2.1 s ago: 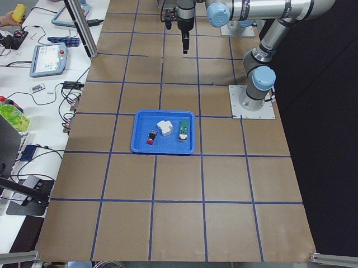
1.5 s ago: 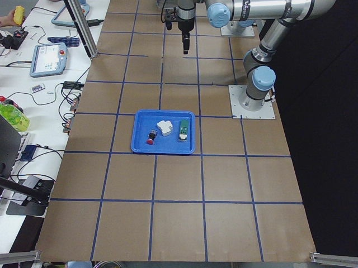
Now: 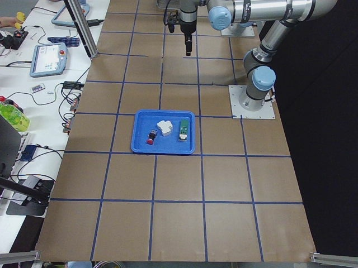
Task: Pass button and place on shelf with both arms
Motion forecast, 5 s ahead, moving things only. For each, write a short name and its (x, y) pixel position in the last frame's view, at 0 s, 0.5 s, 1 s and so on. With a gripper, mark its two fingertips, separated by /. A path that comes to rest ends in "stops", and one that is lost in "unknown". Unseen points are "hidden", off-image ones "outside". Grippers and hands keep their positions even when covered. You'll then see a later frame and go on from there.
robot's left gripper: (188, 56)/(187, 45) (186, 60)/(184, 49) (179, 71)/(175, 59) (178, 92)/(169, 80) (170, 110)/(157, 99) (166, 130)/(151, 121) (162, 139)/(146, 133) (163, 141)/(147, 137) (162, 142)/(146, 138) (160, 143)/(146, 140) (156, 142)/(149, 140)

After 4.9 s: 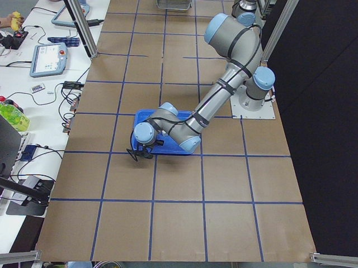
robot's left gripper: (156, 142)/(149, 141) (155, 140)/(149, 138) (155, 115)/(148, 114) (156, 72)/(149, 71) (167, 41)/(161, 40) (171, 29)/(165, 28) (172, 25)/(166, 25) (175, 21)/(169, 21) (176, 18)/(170, 18) stops
robot's right gripper: outside outside outside outside outside outside outside outside (168, 1)/(172, 9) (171, 4)/(174, 12) (172, 9)/(175, 13)

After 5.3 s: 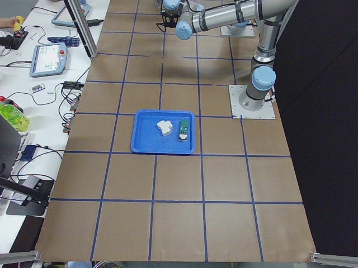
robot's left gripper: (176, 18)/(170, 17) (178, 18)/(168, 17) (171, 26)/(157, 23) (161, 51)/(150, 41) (166, 54)/(160, 43) (175, 50)/(171, 39) (180, 51)/(177, 40) (181, 51)/(180, 40) stops
robot's right gripper: (173, 10)/(174, 13) (172, 9)/(174, 12) (171, 6)/(172, 8) outside outside outside outside outside outside outside outside

